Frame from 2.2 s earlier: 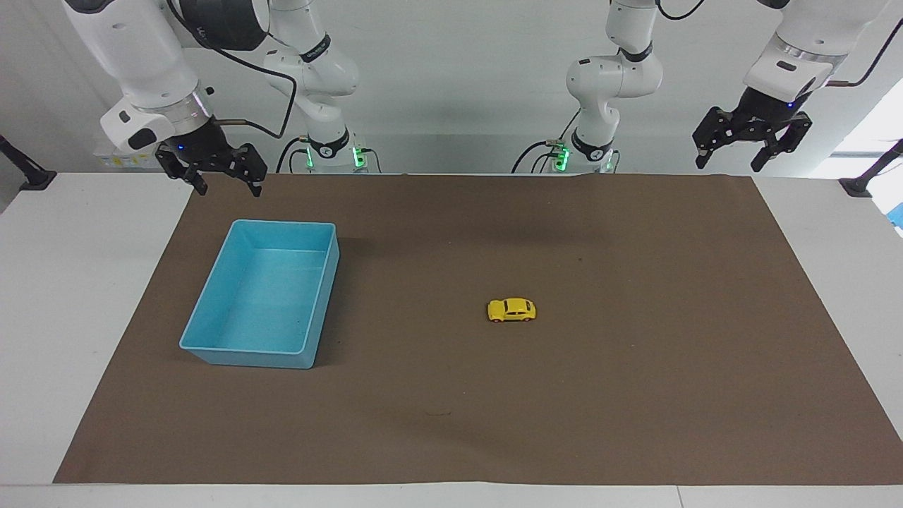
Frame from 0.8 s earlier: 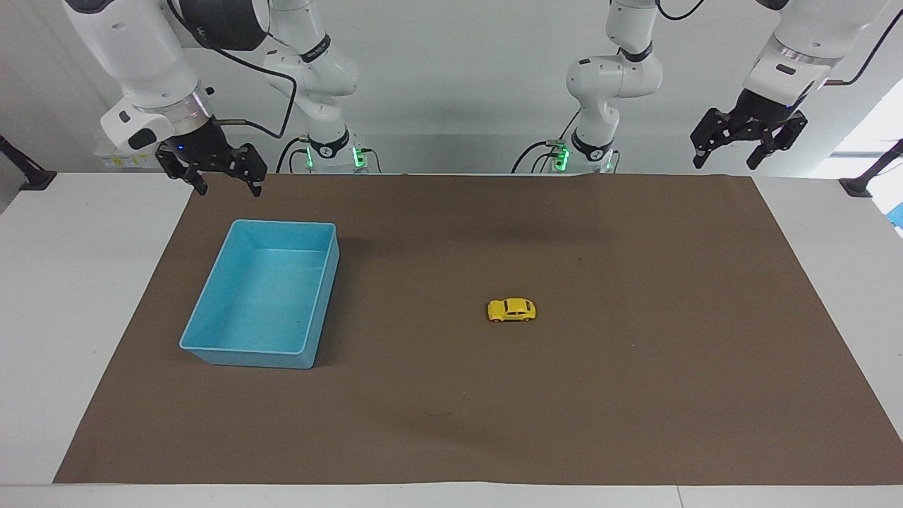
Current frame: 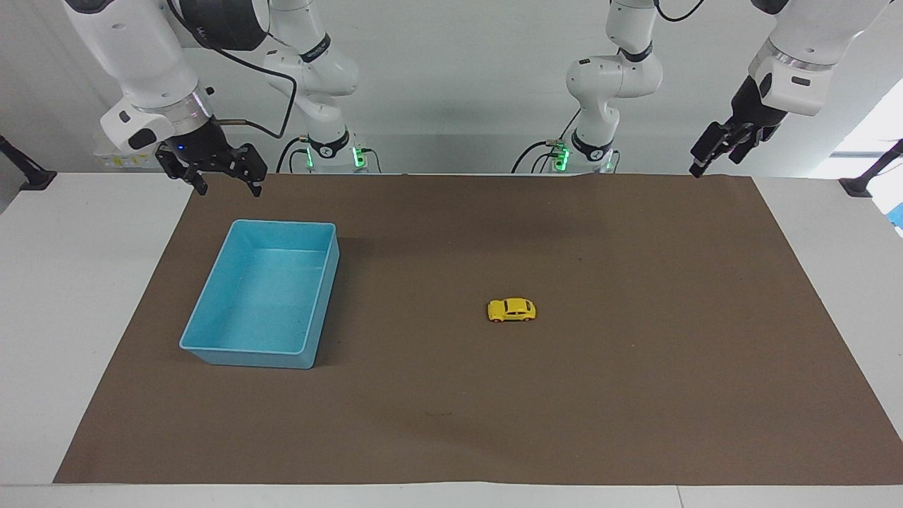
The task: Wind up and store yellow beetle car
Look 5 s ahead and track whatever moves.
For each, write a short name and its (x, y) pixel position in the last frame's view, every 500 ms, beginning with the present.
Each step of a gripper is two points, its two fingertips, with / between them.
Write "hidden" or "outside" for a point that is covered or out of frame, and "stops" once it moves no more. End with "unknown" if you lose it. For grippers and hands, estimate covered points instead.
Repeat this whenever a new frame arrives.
robot's left gripper: (697, 175)/(730, 159) (696, 185)/(706, 155) (708, 195)/(694, 160) (663, 220)/(646, 185) (597, 246)/(579, 211) (531, 274)/(519, 239) (504, 279)/(495, 246) (520, 295)/(508, 263) (522, 313)/(510, 282) (520, 320)/(509, 291) (516, 316)/(512, 301)

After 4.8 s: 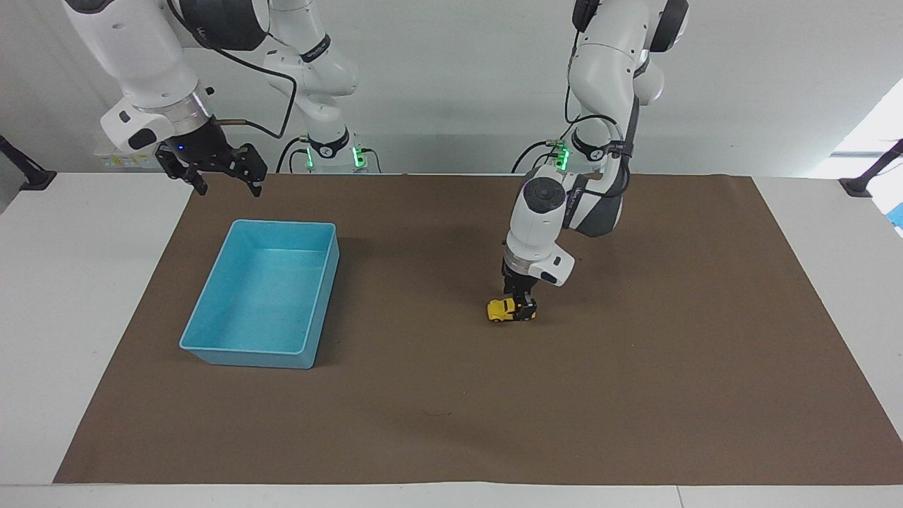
yellow toy beetle car: (511, 309) (521, 312) (535, 315) (567, 321) (561, 323) (518, 324) (405, 326) (353, 327) stops
robot's left gripper: (517, 317)/(511, 301) (525, 319)/(520, 304) (567, 328)/(561, 312) (579, 329)/(573, 313) (597, 330)/(582, 296) (603, 330)/(586, 296) (608, 334)/(596, 299) (641, 324)/(645, 292) (659, 282)/(690, 263) (682, 233)/(730, 229) (688, 179)/(740, 178)
robot's right gripper: (205, 191)/(256, 193) (205, 191)/(256, 193) (205, 191)/(256, 193) (205, 191)/(256, 193) (205, 191)/(256, 193) (205, 191)/(256, 193) (205, 191)/(256, 193) (205, 191)/(256, 193) (204, 191)/(254, 193) (210, 190)/(259, 196) (245, 186)/(291, 196)

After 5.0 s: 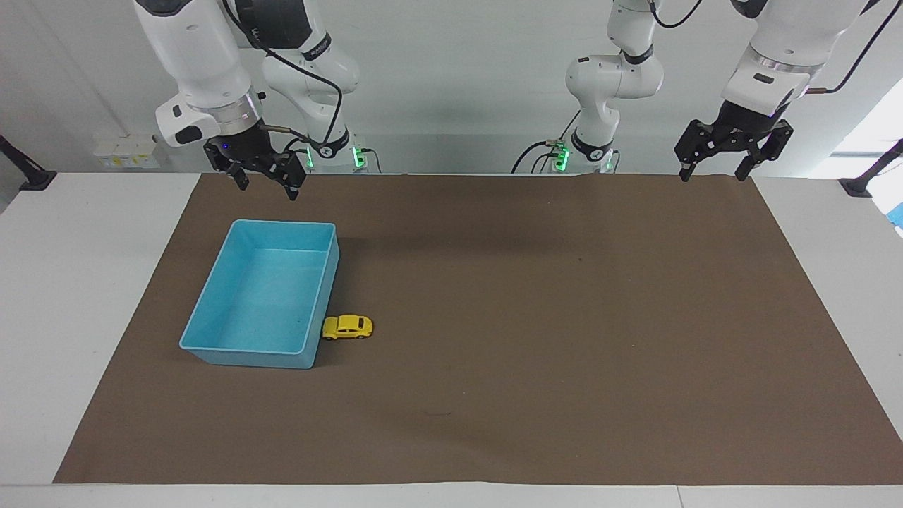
robot's right gripper: (248, 186)/(294, 196) (275, 181)/(318, 195) (299, 170)/(335, 193) (314, 164)/(338, 194) (336, 170)/(350, 204) (352, 188)/(361, 224) (367, 216)/(373, 252) (356, 242)/(359, 277) (350, 259)/(353, 294) (347, 287)/(350, 321) (340, 306)/(340, 340)

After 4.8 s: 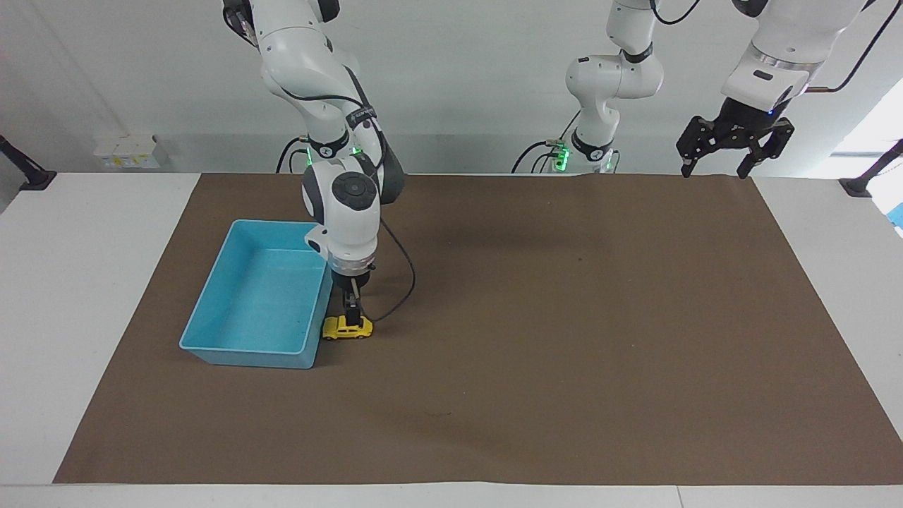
yellow toy beetle car: (347, 327) (347, 327) (349, 330) (352, 331) (363, 327) (375, 315) (361, 286) (335, 268) (307, 269) (289, 270) (245, 268)
robot's right gripper: (346, 298)/(349, 332) (341, 310)/(341, 344) (343, 313)/(343, 346) (348, 324)/(348, 342) (362, 319)/(363, 335) (378, 298)/(380, 315) (353, 273)/(358, 289) (329, 261)/(340, 275) (304, 260)/(319, 271) (262, 263)/(281, 269) (229, 260)/(249, 263)

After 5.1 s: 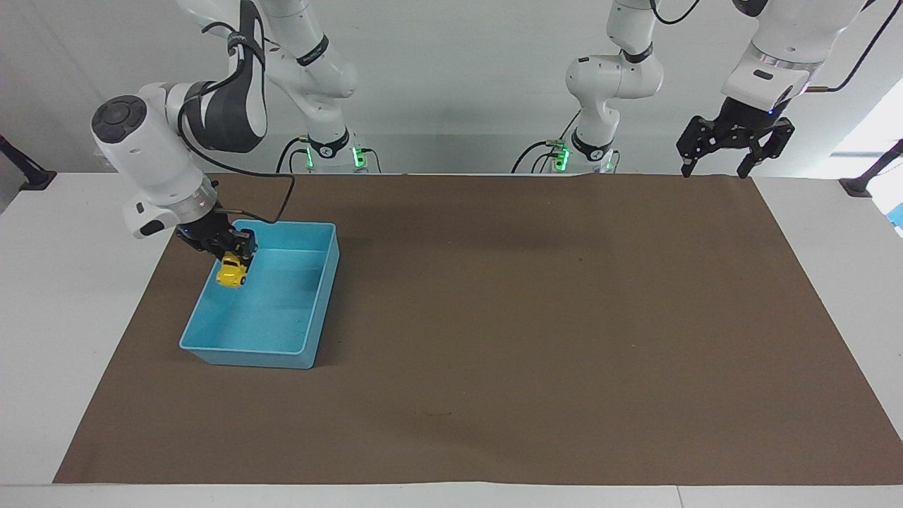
yellow toy beetle car: (233, 268) (233, 268) (245, 278) (260, 287) (273, 290) (289, 290) (296, 289) stops
robot's right gripper: (223, 259)/(244, 261) (228, 261)/(248, 263) (237, 272)/(257, 273) (252, 284)/(270, 284) (266, 286)/(284, 286) (270, 285)/(300, 285) (241, 277)/(283, 276) (227, 250)/(271, 254) (253, 225)/(298, 232) (236, 207)/(284, 212) (231, 191)/(279, 196)

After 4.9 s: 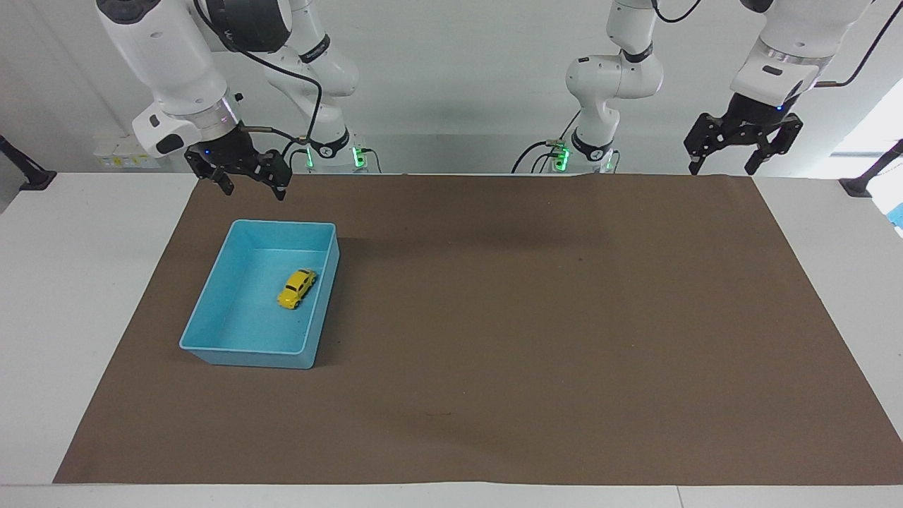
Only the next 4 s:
robot's left gripper: (695, 172)/(747, 171) (726, 155)/(778, 152) (721, 155)/(773, 152) (723, 155)/(775, 152) (723, 155)/(775, 152) (723, 155)/(775, 152) (723, 155)/(775, 152) (716, 152)/(767, 149) (711, 146)/(761, 144)

